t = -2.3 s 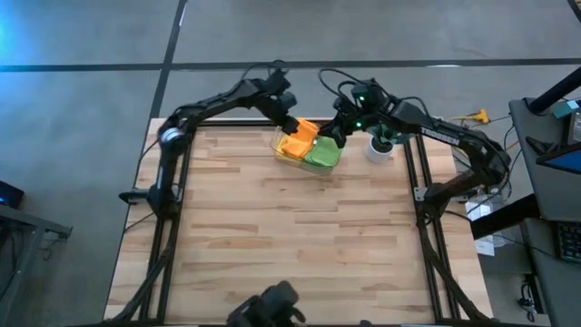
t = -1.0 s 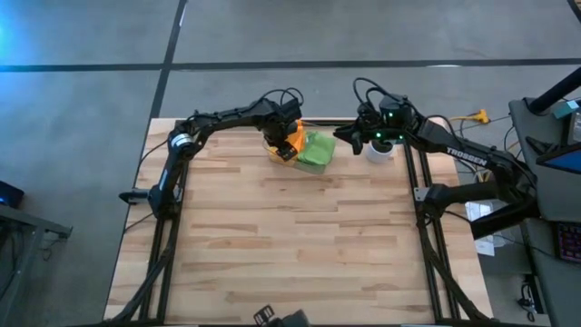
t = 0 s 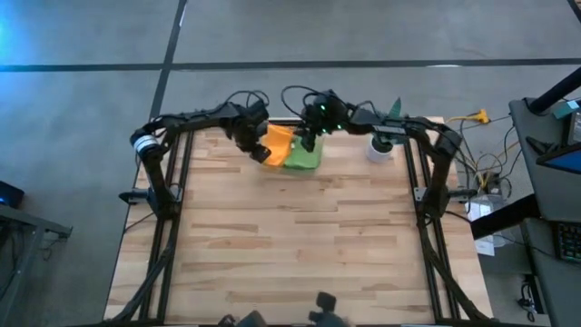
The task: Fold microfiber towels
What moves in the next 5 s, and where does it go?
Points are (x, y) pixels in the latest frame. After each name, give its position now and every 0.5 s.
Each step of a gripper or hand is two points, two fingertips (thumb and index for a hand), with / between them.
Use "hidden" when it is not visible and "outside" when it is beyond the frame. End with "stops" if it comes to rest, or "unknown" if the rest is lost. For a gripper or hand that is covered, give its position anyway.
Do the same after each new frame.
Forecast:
orange microfiber towel: (277, 145) (281, 151) (282, 151) (281, 149) (278, 145) (287, 161) (318, 242) (327, 311) (329, 313) (303, 278) (294, 267)
robot's left gripper: (253, 153)/(259, 157) (256, 141)/(263, 146) (240, 127)/(247, 132) (237, 130)/(244, 135) (228, 132)/(234, 138) (222, 133)/(229, 139) (222, 133)/(228, 140) (225, 136)/(230, 143) (227, 140)/(231, 147) (220, 148)/(224, 155) (216, 151)/(220, 157)
robot's right gripper: (294, 134)/(296, 129) (282, 135)/(282, 130) (281, 138)/(282, 133) (279, 129)/(279, 129) (274, 135)/(274, 135) (289, 140)/(289, 140) (318, 224)/(318, 224) (331, 300)/(331, 300) (320, 302)/(320, 302) (292, 267)/(292, 267) (281, 256)/(281, 256)

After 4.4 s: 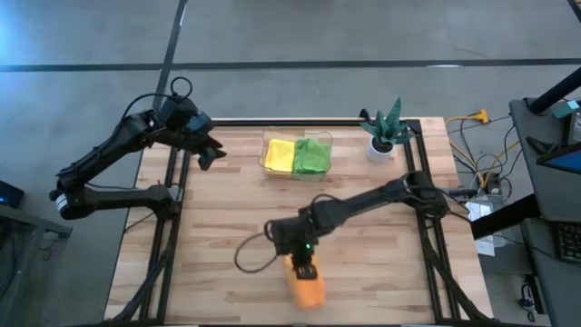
orange microfiber towel: (305, 281) (296, 269) (286, 258) (277, 247) (275, 245) (275, 245) (275, 247) (271, 241) (270, 205) (273, 153) (280, 149)
robot's left gripper: (223, 147)/(227, 154) (216, 149)/(220, 156) (214, 157)/(219, 163) (215, 157)/(219, 163) (213, 163)/(217, 169) (213, 161)/(217, 165) (217, 159)/(221, 163) (220, 158)/(225, 161) (220, 157)/(225, 161) (224, 154)/(228, 158) (231, 154)/(235, 158)
robot's right gripper: (296, 271)/(296, 271) (285, 258)/(285, 258) (273, 249)/(273, 249) (267, 231)/(266, 229) (273, 219)/(270, 212) (275, 224)/(269, 212) (279, 237)/(274, 226) (277, 230)/(277, 230) (268, 196)/(268, 196) (279, 144)/(279, 144) (285, 139)/(285, 139)

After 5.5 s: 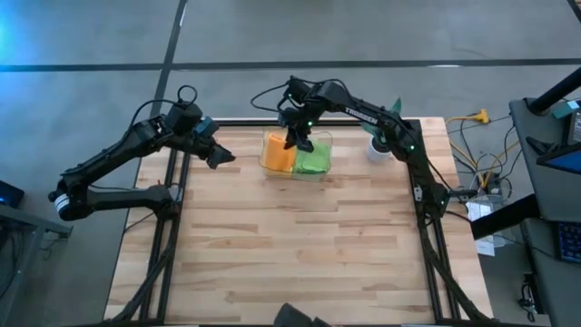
orange microfiber towel: (280, 152) (279, 153) (279, 151) (279, 151) (279, 152) (279, 151) (279, 152) (279, 147) (280, 139) stops
human hand: outside (320, 323)/(313, 312) (315, 320)/(306, 307) outside outside (308, 324)/(303, 316) (307, 315)/(298, 302) (310, 312)/(301, 297) outside outside outside
robot's left gripper: (231, 154)/(235, 158) (231, 154)/(235, 158) (231, 155)/(235, 159) (231, 155)/(235, 159) (232, 155)/(236, 159) (241, 157)/(245, 162) (244, 162)/(248, 167) (244, 162)/(248, 167) (254, 152)/(256, 159) (254, 135)/(256, 142) (271, 143)/(272, 143)
robot's right gripper: (285, 148)/(285, 148) (286, 147)/(286, 147) (283, 141)/(282, 137) (277, 144)/(277, 136) (285, 159)/(286, 151) (278, 145)/(278, 136) (281, 140)/(279, 135) (282, 127)/(281, 125) (287, 141)/(287, 140) (287, 151)/(287, 151) (309, 171)/(309, 171)

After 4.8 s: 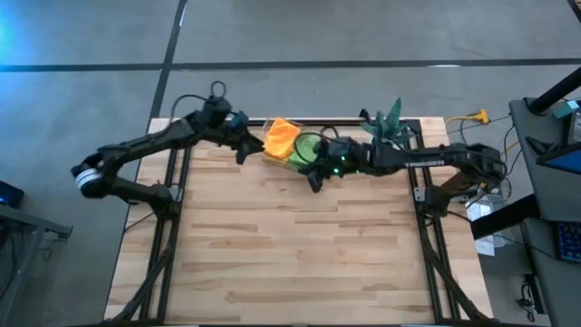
robot's left gripper: (262, 144)/(264, 149) (273, 153)/(273, 153) (275, 156)/(275, 156) (267, 141)/(267, 141) (215, 114)/(215, 114) (204, 143)/(204, 143) (221, 155)/(221, 155) (230, 173)/(230, 173) (234, 183)/(234, 183) stops
robot's right gripper: (297, 169)/(297, 169) (313, 174)/(313, 174) (317, 164)/(317, 164) (299, 155)/(299, 155) (366, 104)/(366, 104) (406, 134)/(406, 134) (402, 148)/(402, 148) (372, 173)/(372, 173) (366, 180)/(366, 180) stops

